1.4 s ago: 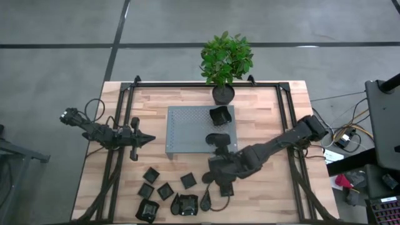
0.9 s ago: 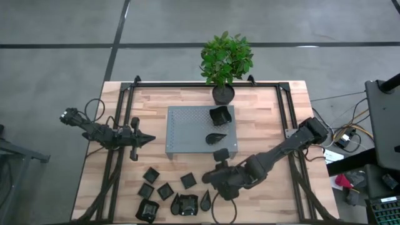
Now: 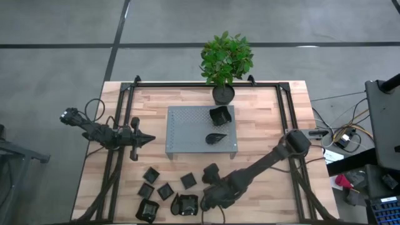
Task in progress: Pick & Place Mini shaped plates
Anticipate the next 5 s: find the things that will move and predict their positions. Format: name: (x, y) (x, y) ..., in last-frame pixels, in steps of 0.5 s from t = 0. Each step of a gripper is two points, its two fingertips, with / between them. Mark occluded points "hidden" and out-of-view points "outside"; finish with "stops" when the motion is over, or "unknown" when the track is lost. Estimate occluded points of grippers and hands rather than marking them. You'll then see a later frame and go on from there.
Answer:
black teardrop dish: (211, 177) (210, 177) (210, 177) (210, 177) (209, 176) (207, 177) (204, 178) (207, 170) (210, 153) (211, 143) (212, 138)
robot's right gripper: (211, 188)/(209, 184) (212, 184)/(210, 182) (212, 183)/(211, 180) (212, 181)/(211, 179) (211, 180)/(211, 180) (207, 182)/(207, 182) (204, 184)/(204, 184) (209, 179)/(209, 179) (212, 157)/(212, 157) (214, 146)/(214, 146) (214, 143)/(214, 143)

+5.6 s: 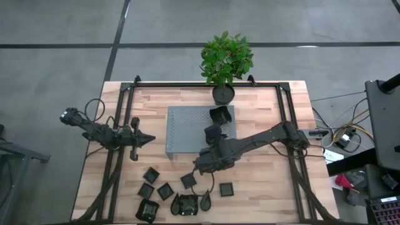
robot's right gripper: (216, 141)/(216, 141) (216, 141)/(216, 141) (216, 142)/(216, 141) (218, 147)/(217, 144) (227, 167)/(226, 164) (229, 172)/(229, 169) (223, 181)/(223, 178) (216, 192)/(215, 190) (218, 200)/(214, 197) (215, 206)/(211, 204) (212, 203)/(208, 202)

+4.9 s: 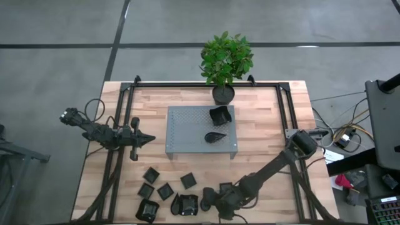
black teardrop dish: (206, 201) (206, 201) (206, 201) (204, 196) (206, 188) (208, 180) (208, 159) (212, 139) stops
robot's right gripper: (212, 204)/(208, 203) (211, 204)/(208, 204) (210, 203)/(208, 203) (207, 199)/(207, 199) (207, 196)/(207, 196) (212, 187)/(212, 187) (210, 166)/(210, 166) (215, 145)/(215, 145) (215, 142)/(214, 142) stops

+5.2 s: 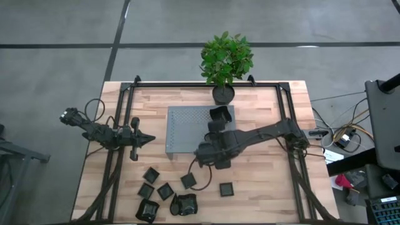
robot's right gripper: (214, 143)/(214, 140) (216, 153)/(215, 151) (215, 154)/(214, 152) (214, 155)/(214, 153) (215, 158)/(215, 155) (216, 162)/(216, 160) (219, 168)/(219, 166) (224, 186)/(223, 183) (228, 199)/(226, 194) (230, 201)/(229, 197) (229, 201)/(229, 198)

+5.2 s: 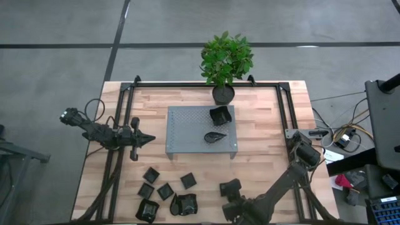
robot's left gripper: (155, 138)/(155, 139) (155, 139)/(155, 139) (155, 138)/(155, 138) (155, 138)/(155, 138) (155, 138)/(155, 139) (155, 138)/(155, 139) (155, 138)/(155, 138) (155, 138)/(155, 138) (152, 134)/(152, 134) (156, 138)/(156, 138) (177, 155)/(177, 155)
robot's right gripper: (227, 198)/(227, 196) (224, 194)/(223, 192) (217, 190)/(217, 189) (214, 194)/(214, 193) (222, 207)/(222, 205) (223, 205)/(222, 204) (222, 203)/(222, 202) (222, 201)/(222, 201) (225, 191)/(225, 191) (233, 183)/(233, 183) (235, 182)/(235, 182)

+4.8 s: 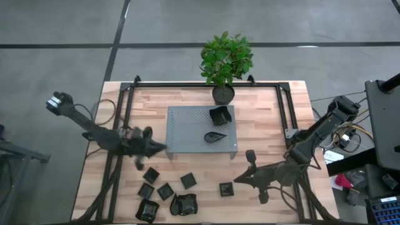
black teardrop dish: (174, 205) (174, 205) (174, 205) (174, 205) (174, 205) (173, 206) (171, 206) (169, 207) (169, 207) (167, 206) (166, 205)
robot's left gripper: (169, 149)/(169, 149) (180, 171)/(180, 171) (178, 205)/(179, 211) (174, 218)/(175, 222) (177, 216)/(177, 220) (177, 216)/(178, 220) (170, 217)/(171, 220) (170, 215)/(171, 219) (172, 216)/(171, 220) (171, 217)/(171, 217) (173, 217)/(173, 217)

